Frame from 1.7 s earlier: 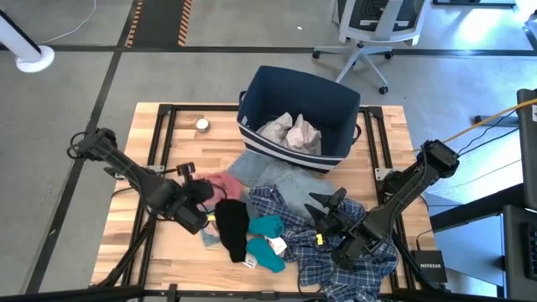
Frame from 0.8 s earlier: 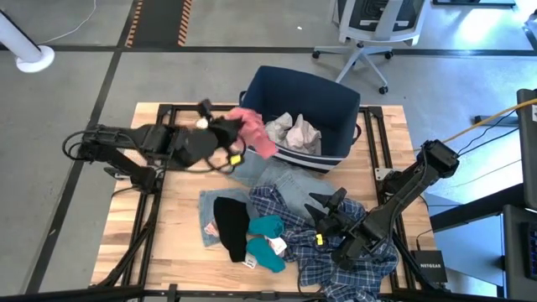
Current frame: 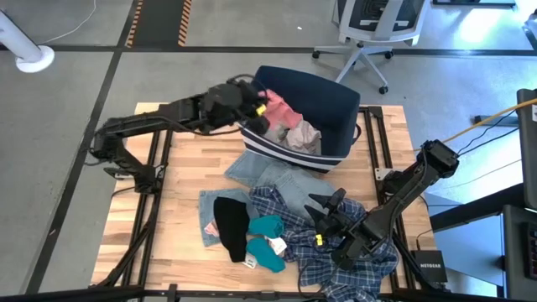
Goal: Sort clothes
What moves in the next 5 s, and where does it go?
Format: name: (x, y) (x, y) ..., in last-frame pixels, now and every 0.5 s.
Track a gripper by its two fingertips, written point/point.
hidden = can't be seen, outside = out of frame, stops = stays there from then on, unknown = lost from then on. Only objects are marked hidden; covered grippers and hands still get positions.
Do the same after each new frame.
coral pink cloth: (279, 109) (278, 117) (276, 125) (275, 129) stops
light pink sock: (225, 231) (225, 231) (225, 231) (225, 231) (225, 231) (225, 231) hidden hidden (222, 234) (228, 221) (262, 178)
robot's left gripper: (267, 98)/(268, 99) (266, 103)/(270, 107) (238, 110)/(244, 121) (204, 161)/(208, 172) (203, 203)/(205, 213) (210, 219)/(210, 230) (213, 225)/(211, 236) (212, 227)/(211, 231) (210, 229)/(210, 230) (232, 210)/(231, 211) (263, 164)/(263, 165)

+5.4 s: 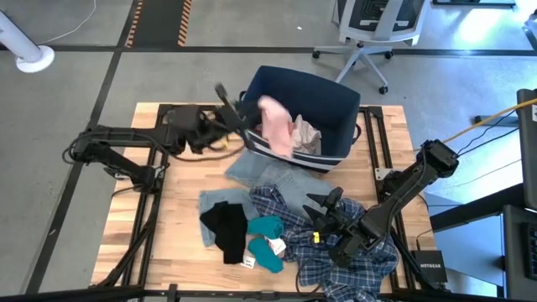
light pink sock: (276, 126) (259, 94) (259, 107) (259, 120) (259, 125) stops
teal sock: (265, 226) (265, 226) (265, 226) (265, 226) (265, 226) (263, 224) (245, 212) (238, 199) stops
robot's left gripper: (264, 101)/(265, 102) (256, 80)/(257, 81) (253, 96)/(258, 103) (242, 132)/(247, 142) (228, 144)/(233, 153) (220, 149)/(224, 158) stops
robot's right gripper: (304, 206)/(307, 195) (304, 206)/(307, 195) (304, 205)/(308, 194) (303, 207)/(306, 196) (288, 239)/(284, 227) (285, 237)/(276, 230) (250, 212)/(243, 206) (267, 236)/(260, 226) (264, 237)/(260, 225) (262, 236)/(259, 224) (262, 229)/(261, 227)

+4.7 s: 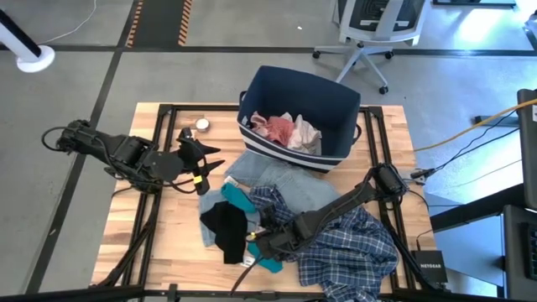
light pink sock with tag: (265, 233) (263, 232) (262, 221) (276, 183) (296, 143) (303, 119) (300, 120) (297, 130) (294, 136) stops
robot's left gripper: (220, 150)/(224, 160) (221, 151)/(225, 161) (221, 151)/(225, 161) (221, 151)/(225, 161) (221, 151)/(225, 161) (221, 151)/(225, 161) (221, 151)/(225, 161) (221, 151)/(225, 161) (221, 151)/(224, 161) (214, 160)/(216, 170) (211, 159)/(214, 169)
robot's right gripper: (263, 235)/(259, 225) (262, 226)/(261, 225) (262, 213)/(261, 212) (275, 179)/(274, 178) (302, 123)/(303, 122) (320, 71)/(321, 69) (313, 77)/(314, 76) (300, 107)/(303, 93) (272, 160)/(269, 147) (254, 195)/(248, 185) (247, 210)/(240, 196)

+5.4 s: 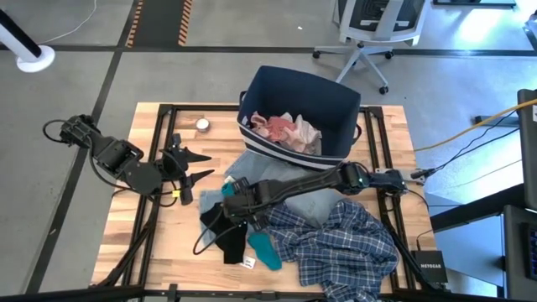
teal sock: (237, 197) (236, 195) (234, 191) (242, 177) (250, 162) (277, 132) (288, 120) (292, 130) hidden (296, 138) (296, 138)
robot's right gripper: (247, 212)/(241, 199) (249, 206)/(244, 196) (247, 198)/(247, 198) (247, 188)/(247, 188) (257, 162)/(257, 162) (285, 132)/(285, 131) (293, 122)/(293, 120) (295, 124)/(295, 122) (293, 140)/(292, 126) (278, 189)/(273, 175) (268, 235)/(260, 224)

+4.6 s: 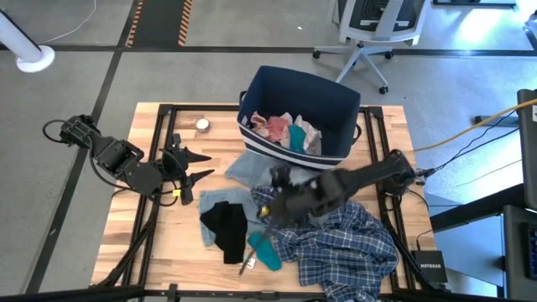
teal sock: (264, 251) (264, 251) (264, 251) (264, 251) (263, 249) (262, 244) (255, 236) (257, 194) (268, 137) (285, 108) (284, 128)
robot's right gripper: (276, 200)/(270, 186) (265, 241)/(256, 230) (259, 249)/(254, 236) (253, 256)/(252, 241) (256, 254)/(257, 240) (261, 249)/(261, 242) (256, 240)/(256, 238) (259, 198)/(259, 197) (271, 143)/(271, 141) (286, 116)/(287, 114) (285, 124)/(288, 115)

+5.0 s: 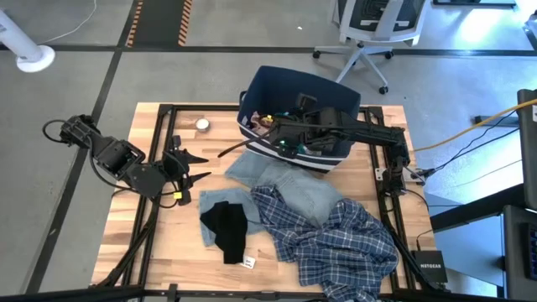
black socks: (227, 230) (227, 230) (227, 230) (227, 230) (227, 230) (227, 230) (227, 230) (227, 229) (227, 226) (237, 204) (250, 178)
robot's right gripper: (285, 124)/(288, 115) (263, 156)/(264, 142) (245, 195)/(243, 182) (230, 239)/(222, 222) (235, 249)/(226, 235) (237, 242)/(228, 228) (237, 239)/(235, 236) (238, 238)/(238, 237) (236, 231)/(235, 230) (241, 212)/(240, 211) (256, 179)/(256, 178)

